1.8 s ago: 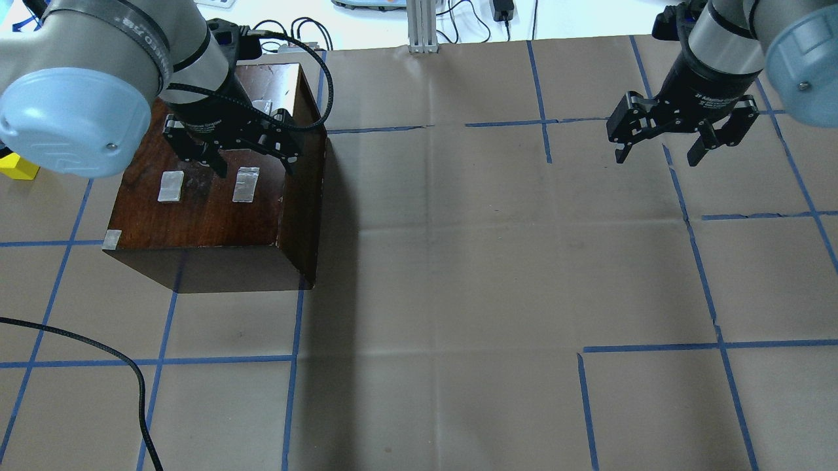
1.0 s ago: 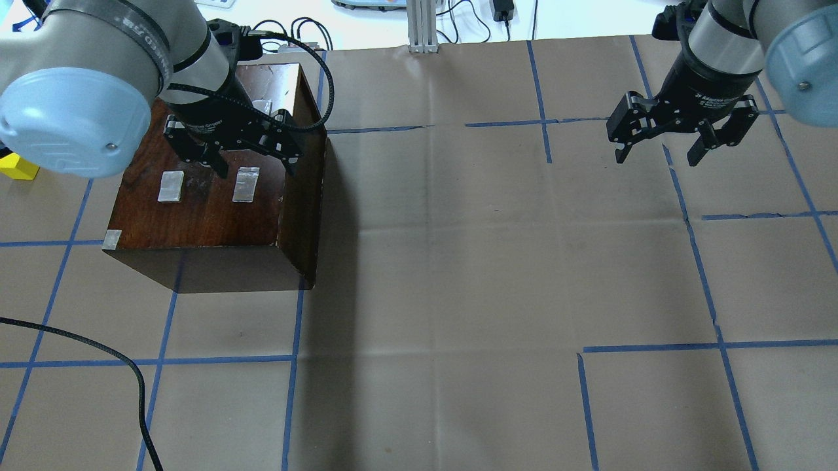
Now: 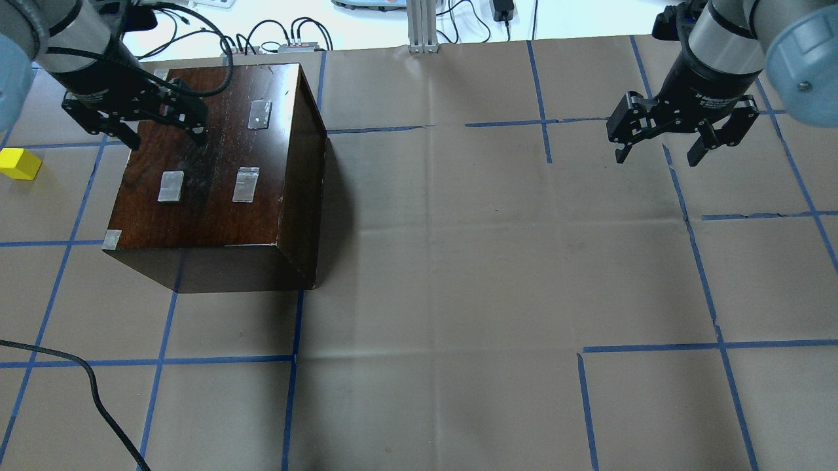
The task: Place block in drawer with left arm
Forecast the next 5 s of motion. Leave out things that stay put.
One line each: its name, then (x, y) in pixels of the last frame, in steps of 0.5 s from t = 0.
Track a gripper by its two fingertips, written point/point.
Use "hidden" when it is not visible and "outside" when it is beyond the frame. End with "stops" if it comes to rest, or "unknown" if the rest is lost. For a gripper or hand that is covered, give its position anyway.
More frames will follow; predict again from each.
robot's left gripper: (141, 145)/(201, 140) (71, 150)/(125, 144) (41, 147)/(89, 137) (47, 155)/(87, 141) (66, 167)/(103, 153) (80, 173)/(115, 160) (89, 178)/(122, 167) (104, 180)/(137, 170) stops

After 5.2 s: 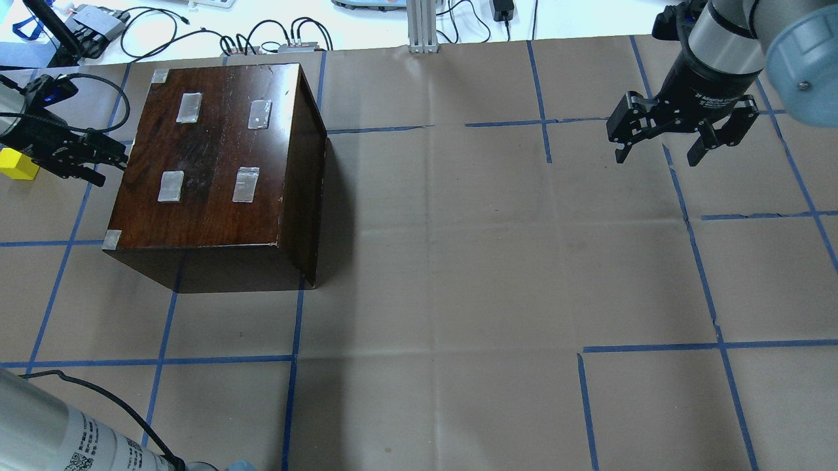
wooden drawer: hidden (173, 177) (166, 177) (155, 178) (146, 178) (138, 178) (132, 179) (124, 179) (115, 180) (107, 180) (103, 181)
robot's left gripper: (106, 182)/(138, 172) (101, 184)/(134, 174) (83, 187)/(117, 177) (69, 190)/(105, 181) (62, 189)/(99, 181) (49, 190)/(89, 183) (42, 188)/(82, 181) (31, 189)/(73, 185) (19, 190)/(61, 186) (11, 190)/(54, 187) outside/(32, 169)

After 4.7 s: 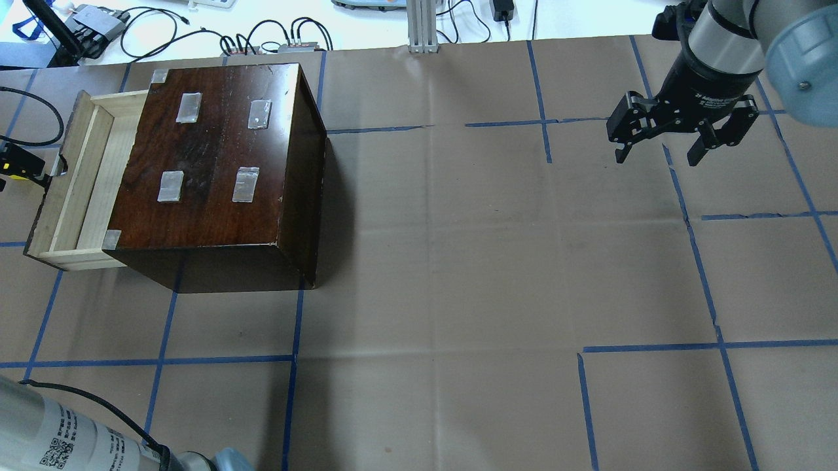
robot's left gripper: (5, 186)/(49, 183) outside/(13, 155) outside outside outside outside/(2, 143) outside/(22, 157) (5, 168)/(34, 166) (6, 171)/(27, 170) outside/(14, 165) outside

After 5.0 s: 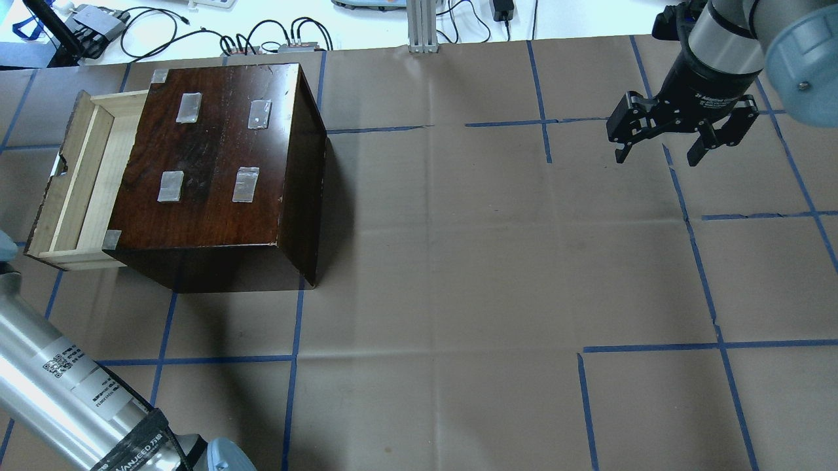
yellow block: hidden hidden hidden hidden (79, 164) (98, 176) (106, 178) stops
robot's left gripper: outside outside outside (17, 154)/(45, 147) (73, 174)/(100, 169) (83, 185)/(110, 181) (83, 171)/(121, 167) (41, 153)/(96, 149) (49, 143)/(110, 142) (132, 134)/(196, 131) (194, 138)/(258, 132)

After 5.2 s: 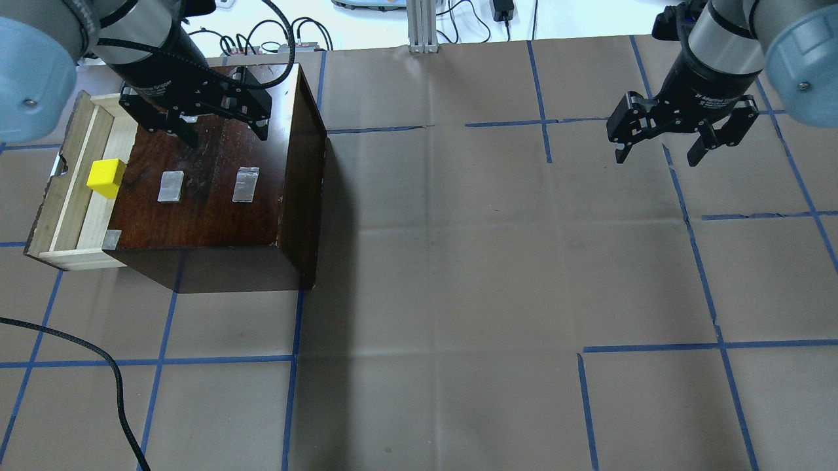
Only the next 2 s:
robot's left gripper: (199, 141)/(263, 134) (203, 159)/(269, 151) (214, 169)/(279, 163) stops

